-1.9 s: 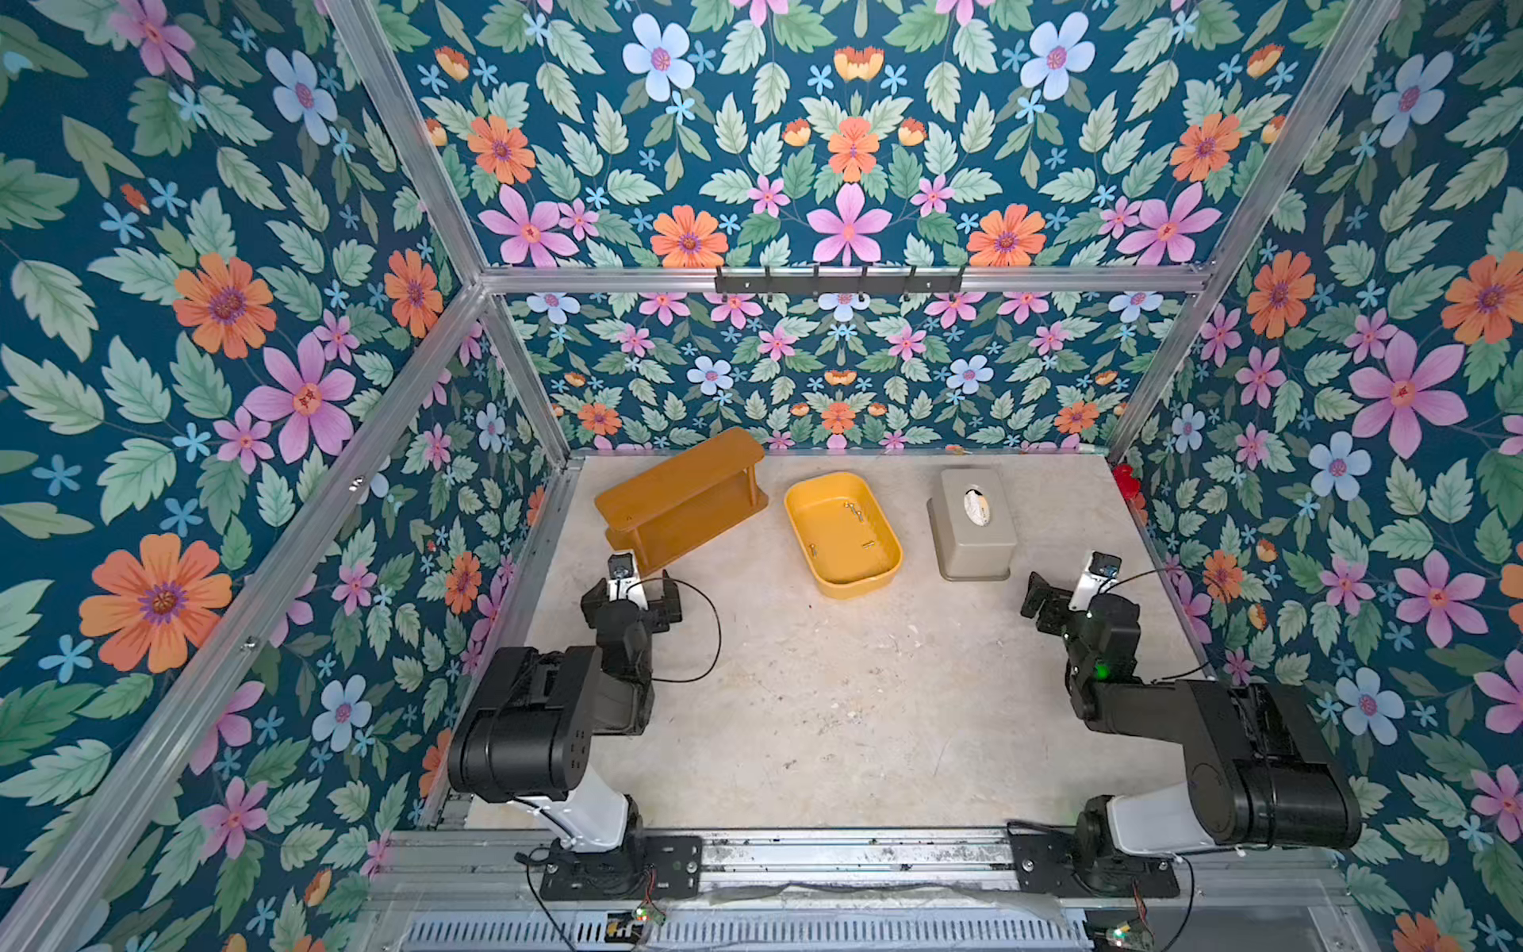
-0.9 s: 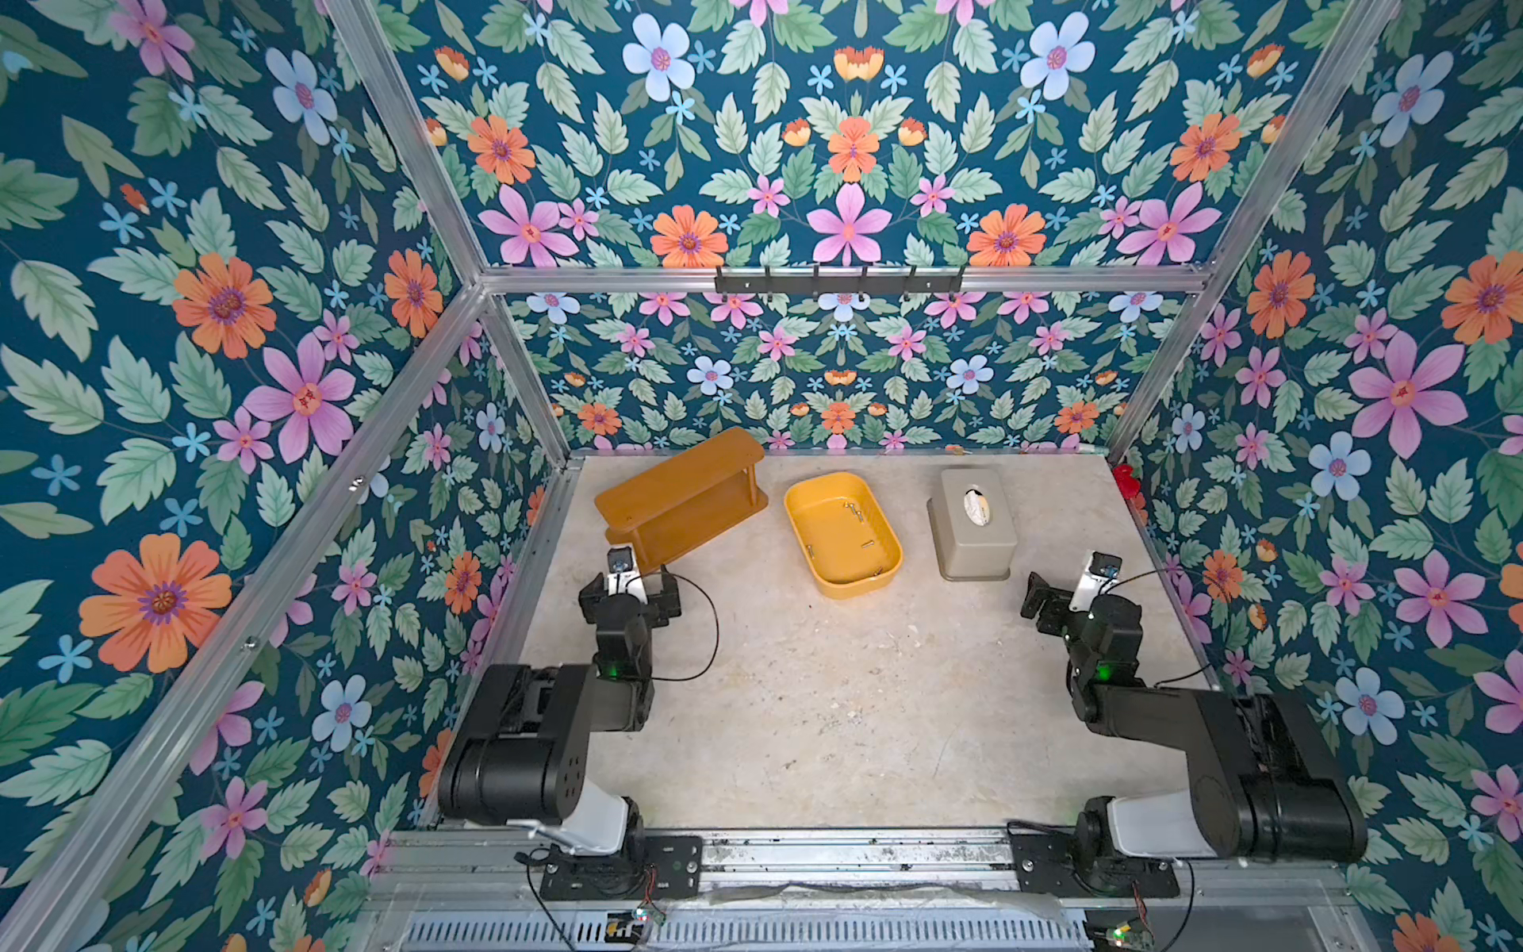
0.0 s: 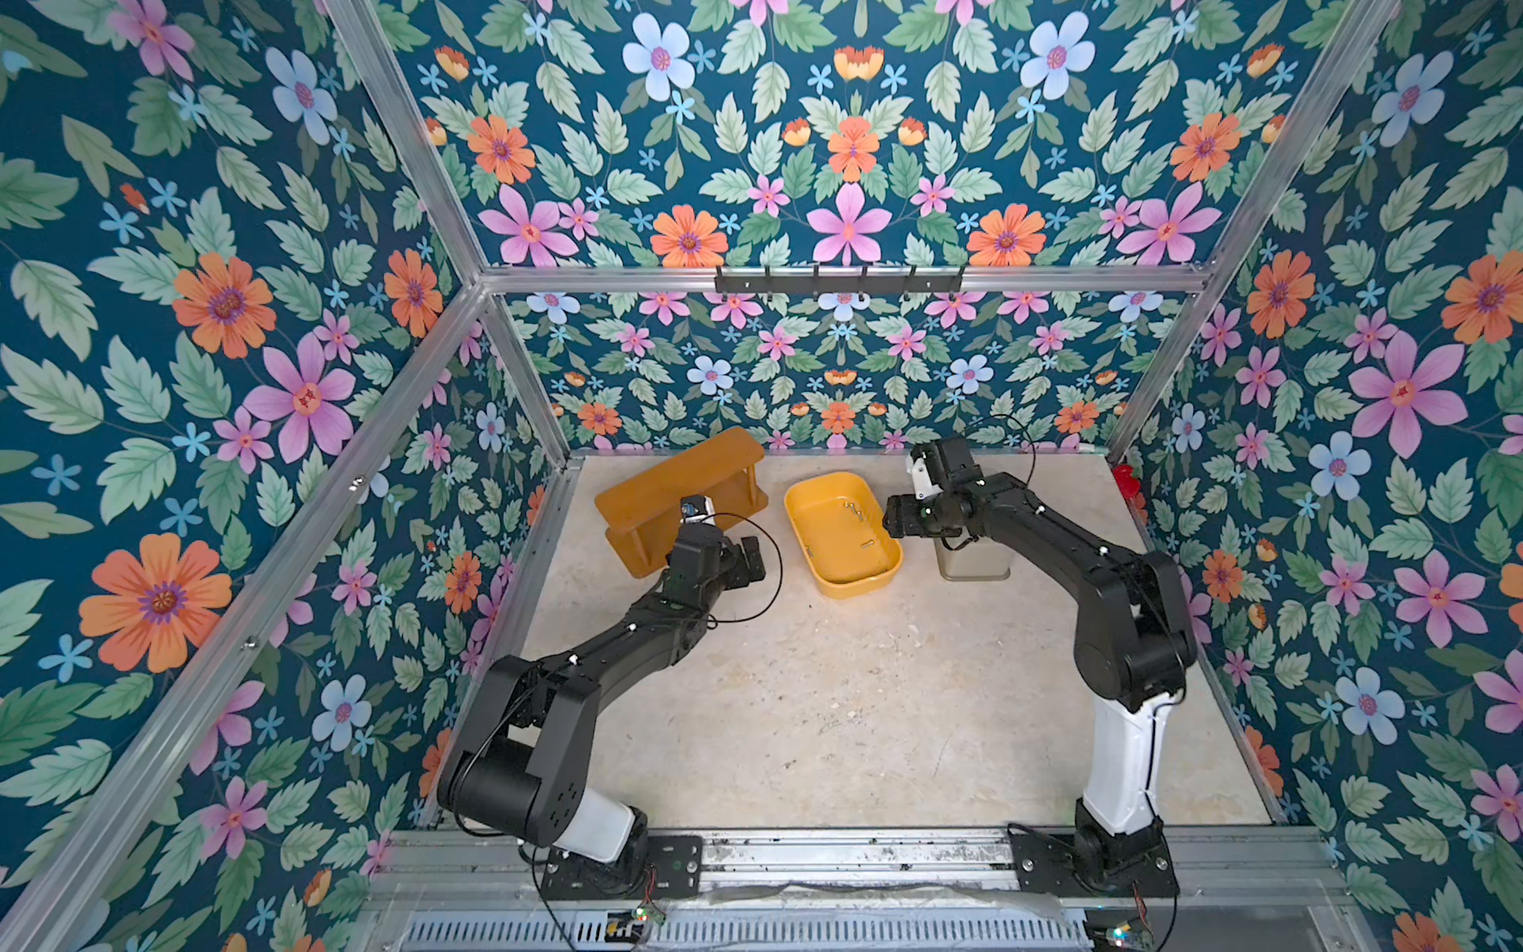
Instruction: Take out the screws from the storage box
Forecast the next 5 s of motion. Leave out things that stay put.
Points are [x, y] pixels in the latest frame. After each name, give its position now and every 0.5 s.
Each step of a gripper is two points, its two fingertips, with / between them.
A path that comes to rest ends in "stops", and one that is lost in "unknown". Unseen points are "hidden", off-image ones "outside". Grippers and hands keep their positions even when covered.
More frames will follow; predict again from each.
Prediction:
yellow storage box: [842, 531] [842, 531] [850, 526] [856, 598] [855, 635] [835, 639] stops
small silver screw: [852, 507] [852, 507] [859, 505] [839, 572] [836, 599] [820, 599] [818, 597] [819, 597] [819, 597] [819, 597] hidden
small silver screw: [859, 516] [859, 516] [866, 512] [862, 567] [858, 594] [841, 594] hidden hidden [840, 595] hidden hidden
small silver screw: [869, 535] [869, 535] [866, 528] [866, 577] [852, 600] [834, 601] hidden hidden [833, 600] hidden hidden
left gripper: [742, 550]/[757, 540] [742, 557]/[757, 547] [742, 543]/[757, 535] [759, 548]/[775, 542] [773, 571]/[788, 568] [789, 587]/[803, 583] [817, 594]/[833, 589] [837, 599]/[851, 594] [790, 577]/[805, 572] [757, 583]/[771, 578] [747, 584]/[763, 579]
right gripper: [888, 505]/[890, 533] [890, 533]/[899, 545] [897, 526]/[904, 531] [908, 601]/[915, 605] [901, 651]/[908, 656] [879, 665]/[888, 670] [896, 636]/[900, 654] [904, 628]/[908, 650] [874, 600]/[882, 619] [830, 593]/[841, 610] [813, 594]/[828, 612]

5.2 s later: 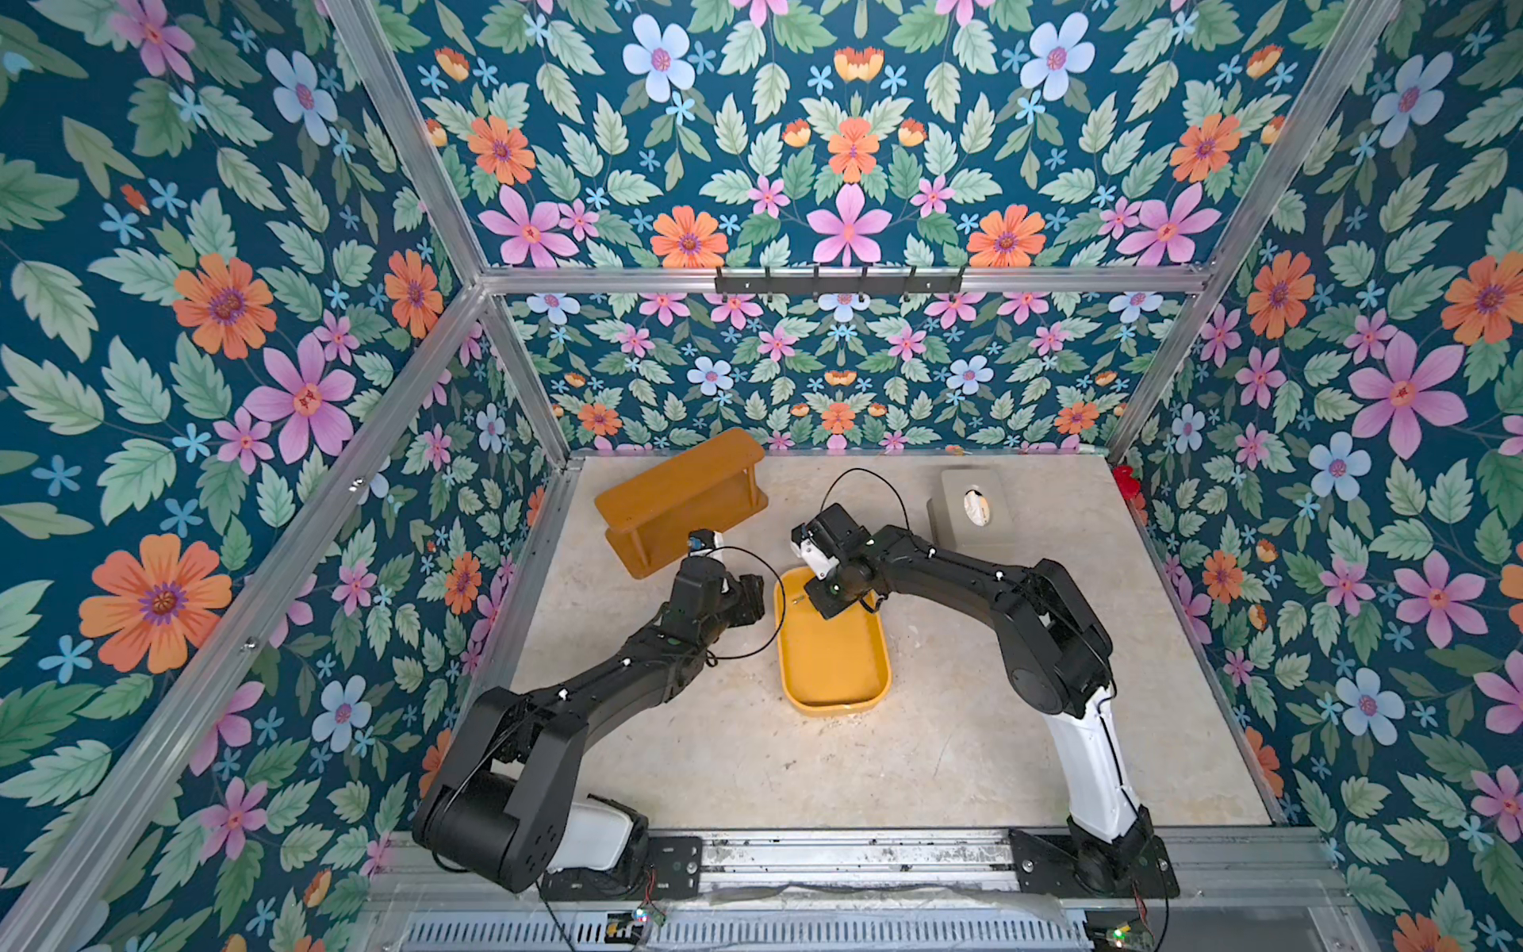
left gripper: [745, 583]/[761, 578] [750, 583]/[766, 578] [752, 581]/[769, 576] [754, 585]/[769, 580] [756, 588]/[771, 583] [757, 588]/[771, 583] [757, 586]/[772, 581] [757, 581]/[774, 576] [768, 577]/[785, 572] [807, 583]/[823, 581] [856, 600]/[870, 598]
right gripper: [809, 595]/[826, 614] [807, 595]/[826, 616] [800, 595]/[816, 614] [804, 597]/[820, 614] [804, 597]/[823, 616] [806, 599]/[823, 616] [809, 601]/[821, 613] [814, 603]/[821, 611] [832, 606]/[839, 613] [875, 610]/[880, 617] [914, 638]/[919, 646]

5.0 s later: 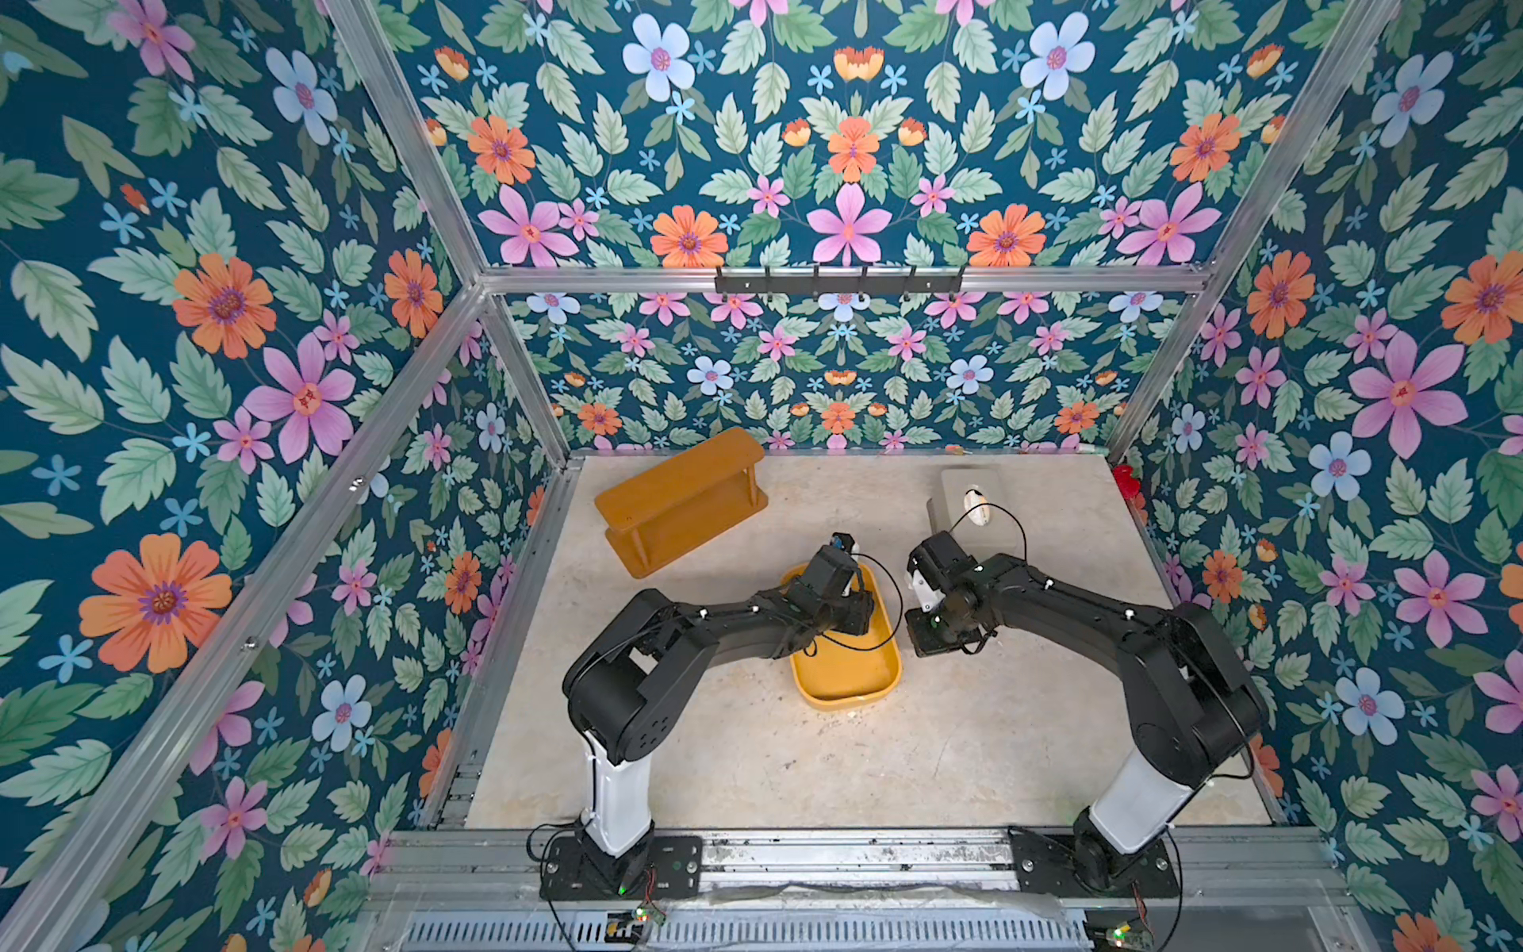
left gripper: [857, 600]/[871, 597] [847, 602]/[861, 600] [852, 602]/[866, 600] [857, 601]/[870, 598] [857, 600]/[869, 597] [849, 596]/[861, 594] [805, 579]/[819, 577] [750, 616]/[764, 614] stops
right gripper: [914, 638]/[919, 645] [919, 647]/[923, 654] [916, 638]/[923, 652] [909, 625]/[916, 642] [908, 619]/[915, 635] [906, 609]/[913, 626] [875, 590]/[885, 608] [822, 586]/[834, 601] [815, 591]/[827, 608] stops

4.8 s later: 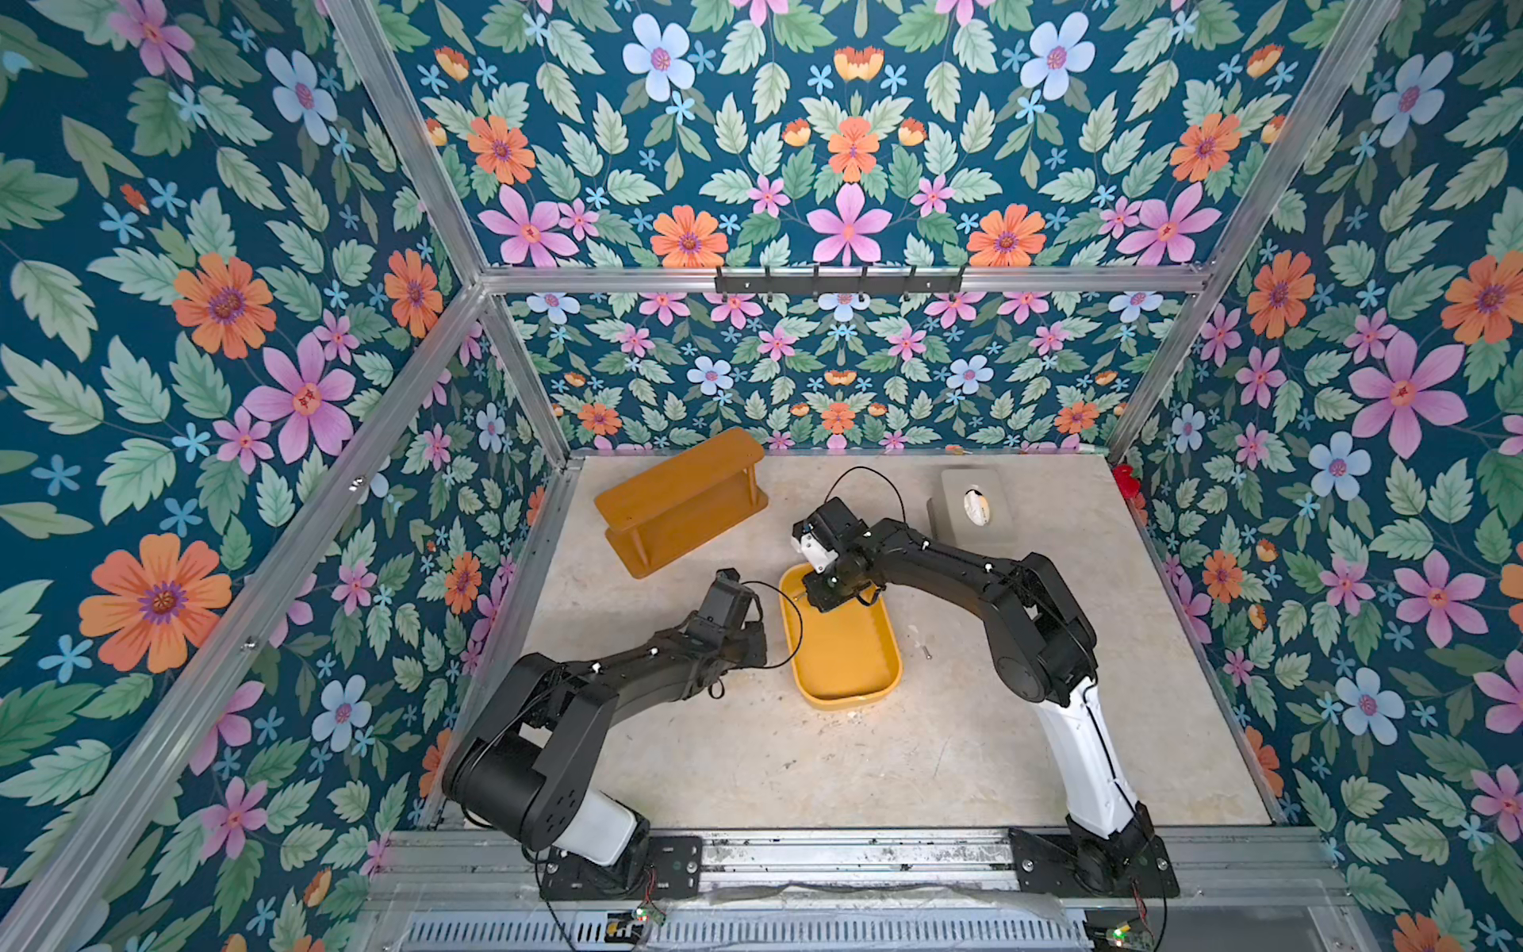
left gripper: [750, 628]/[764, 626] [750, 628]/[764, 626] [753, 609]/[768, 607] [798, 603]/[812, 600] [821, 599]/[836, 596] [837, 595]/[851, 592] [847, 595]/[859, 594] [849, 598]/[861, 598] stops
right gripper: [809, 593]/[821, 607] [809, 599]/[817, 607] [819, 596]/[826, 603] [878, 597]/[883, 604] [901, 616]/[905, 623] [911, 640]/[916, 647] [916, 651]/[921, 659] stops

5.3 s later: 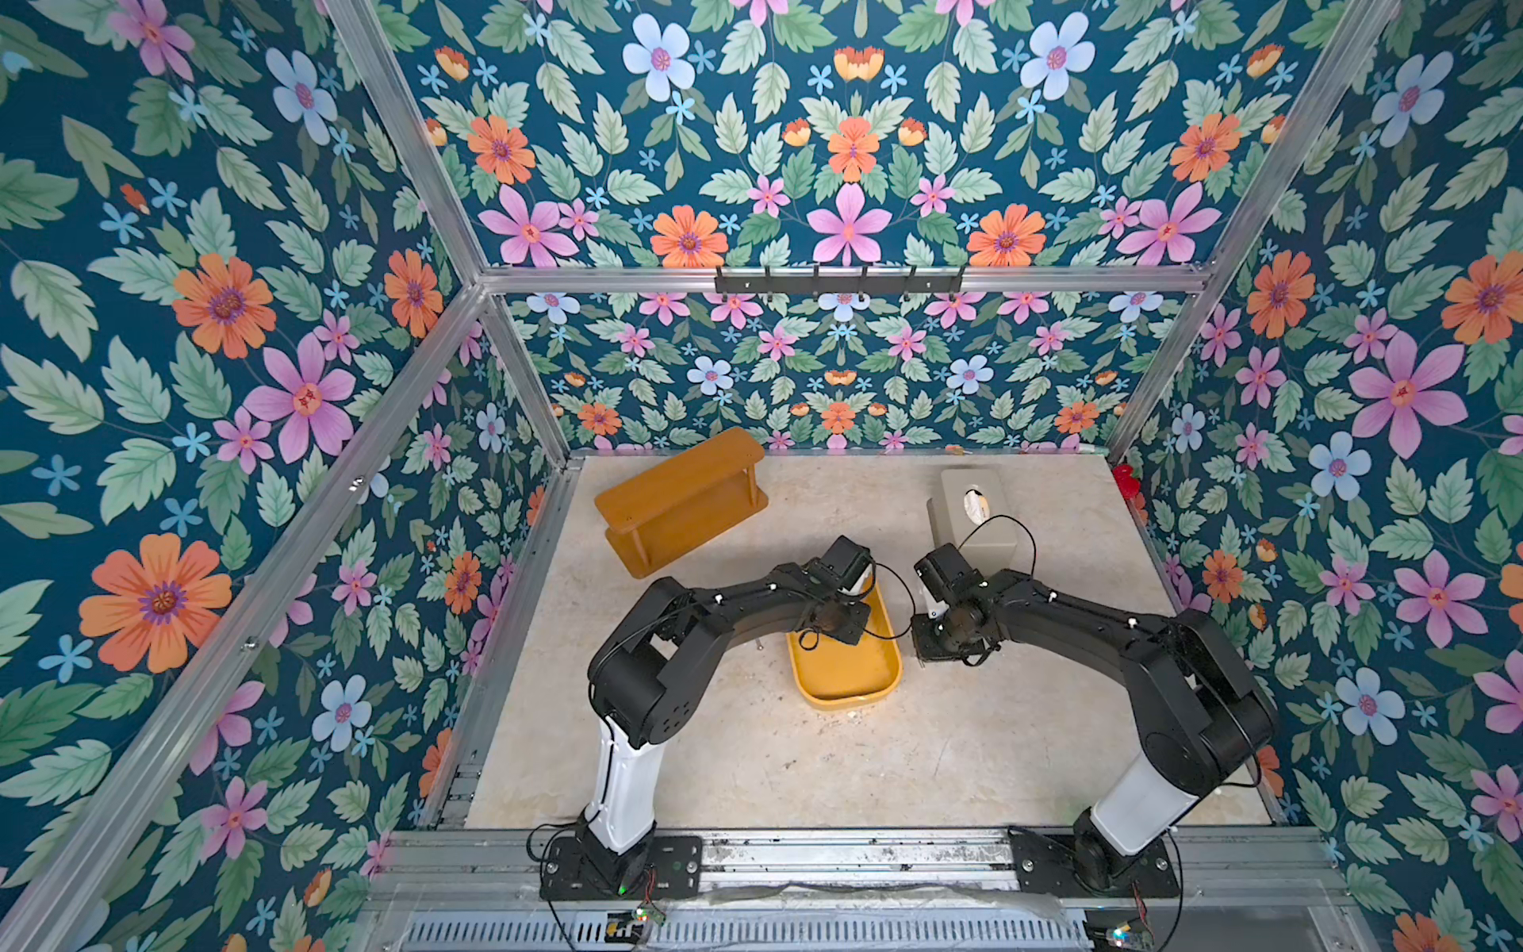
left gripper: [857, 607]/[869, 607] [858, 611]/[868, 611] [857, 613]/[868, 613] [856, 615]/[868, 615] [854, 615]/[866, 615] [852, 616]/[864, 616] [843, 615]/[855, 615] [811, 606]/[824, 605] [751, 593]/[766, 589] [727, 597]/[744, 593] [728, 599]/[745, 594]
right gripper: [916, 643]/[923, 657] [917, 636]/[923, 653] [915, 635]/[922, 654] [913, 634]/[920, 653] [911, 633]/[918, 652] [909, 631]/[917, 650] [899, 620]/[907, 639] [873, 609]/[883, 627] [827, 609]/[840, 622] [806, 625]/[820, 636] [801, 640]/[817, 652]

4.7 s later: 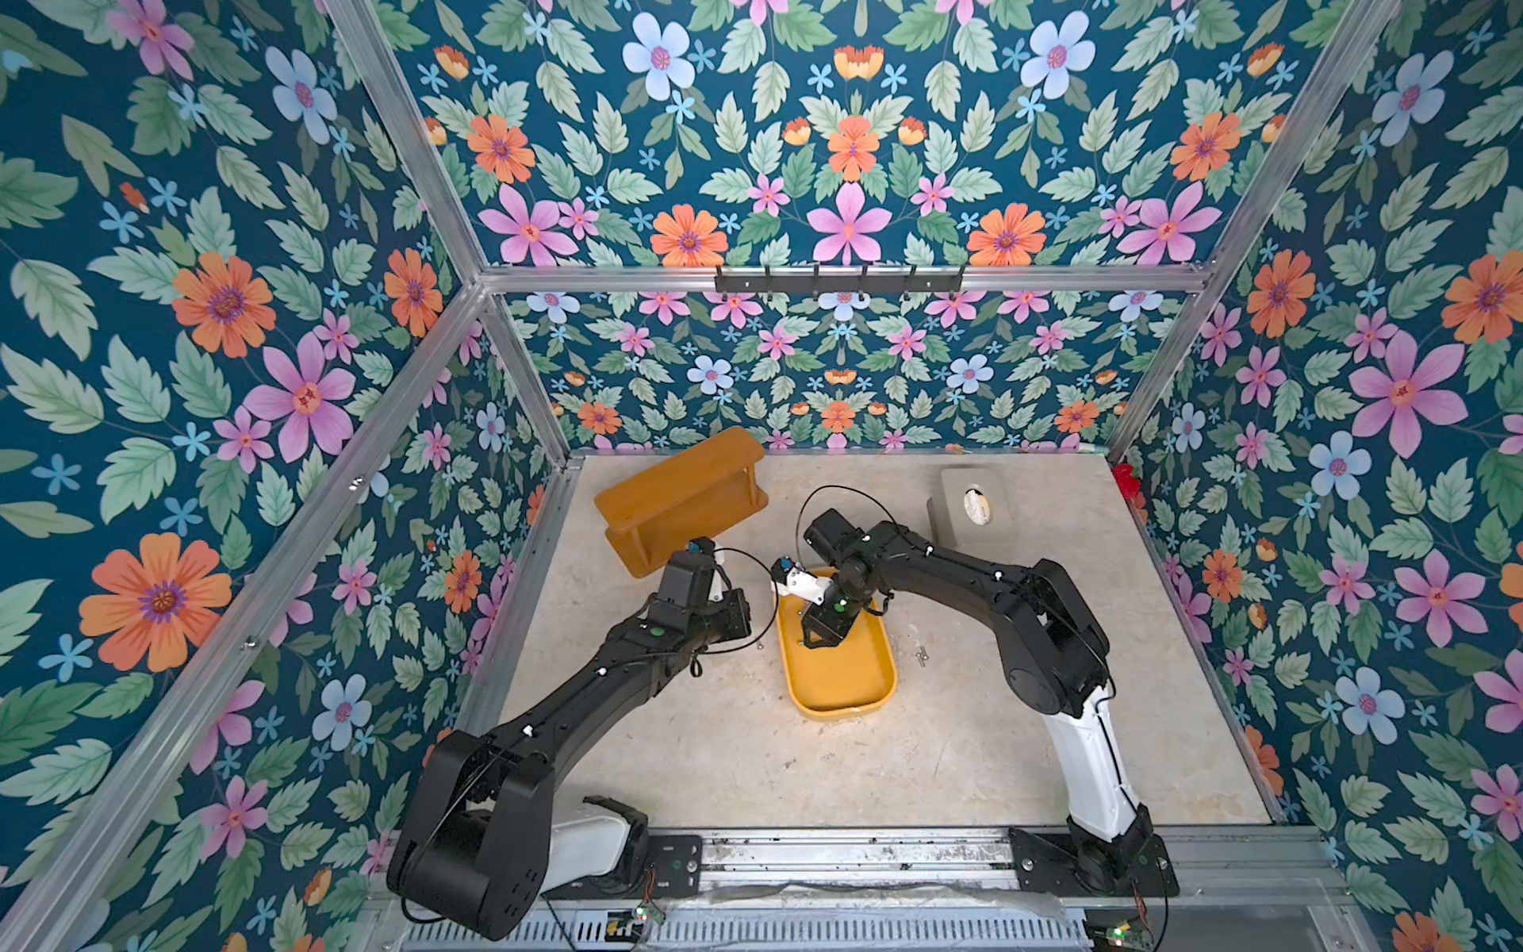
left gripper: [728, 597]/[745, 593] [728, 600]/[745, 595] [731, 600]/[748, 596] [733, 600]/[750, 597] [735, 600]/[752, 597] [737, 598]/[754, 595] [747, 586]/[762, 582] [771, 577]/[785, 575] [776, 584]/[790, 581] [770, 585]/[784, 583] [752, 585]/[766, 583]
right gripper: [804, 633]/[819, 645] [800, 645]/[816, 657] [805, 634]/[820, 645] [811, 626]/[825, 638] [811, 624]/[822, 632] [815, 622]/[823, 629] [856, 600]/[863, 607] [910, 637]/[915, 644] [910, 655]/[918, 668] [907, 636]/[916, 654] [864, 614]/[878, 631]

